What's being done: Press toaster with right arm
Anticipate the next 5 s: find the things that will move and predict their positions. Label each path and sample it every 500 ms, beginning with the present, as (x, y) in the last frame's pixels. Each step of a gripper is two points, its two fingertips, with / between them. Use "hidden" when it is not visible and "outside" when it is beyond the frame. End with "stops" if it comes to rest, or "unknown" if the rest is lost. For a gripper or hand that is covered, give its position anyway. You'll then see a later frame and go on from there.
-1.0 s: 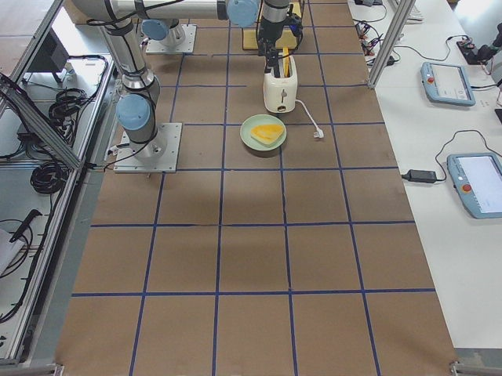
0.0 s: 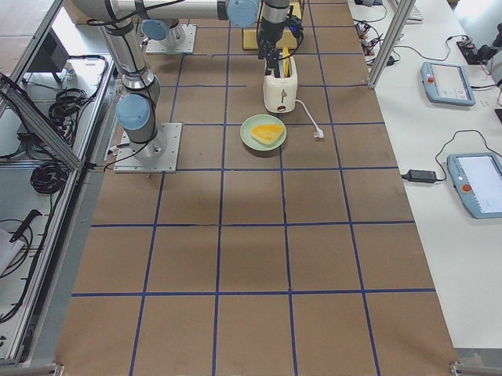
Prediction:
toaster lever: (284, 94) (284, 94) (284, 94) (284, 94) (284, 94) (284, 95) (283, 98) (283, 100) (283, 101) stops
black robot gripper: (277, 78)/(269, 71) (289, 80)/(274, 75) (299, 82)/(279, 79) (290, 90)/(283, 88) (287, 92)/(283, 91) (284, 95)/(282, 94) (285, 98)/(283, 97) (284, 100)/(282, 99) (284, 101)/(282, 101) stops

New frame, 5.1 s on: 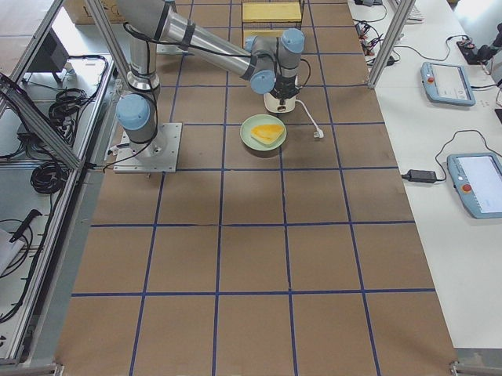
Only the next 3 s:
toaster lever: (282, 104) (283, 99) (284, 94) stops
black robot gripper: (283, 104)/(282, 103) (291, 96)/(281, 94) (298, 88)/(280, 85) (287, 81)/(275, 75) (275, 73)/(270, 65) (264, 66)/(265, 55) (264, 63)/(264, 52)

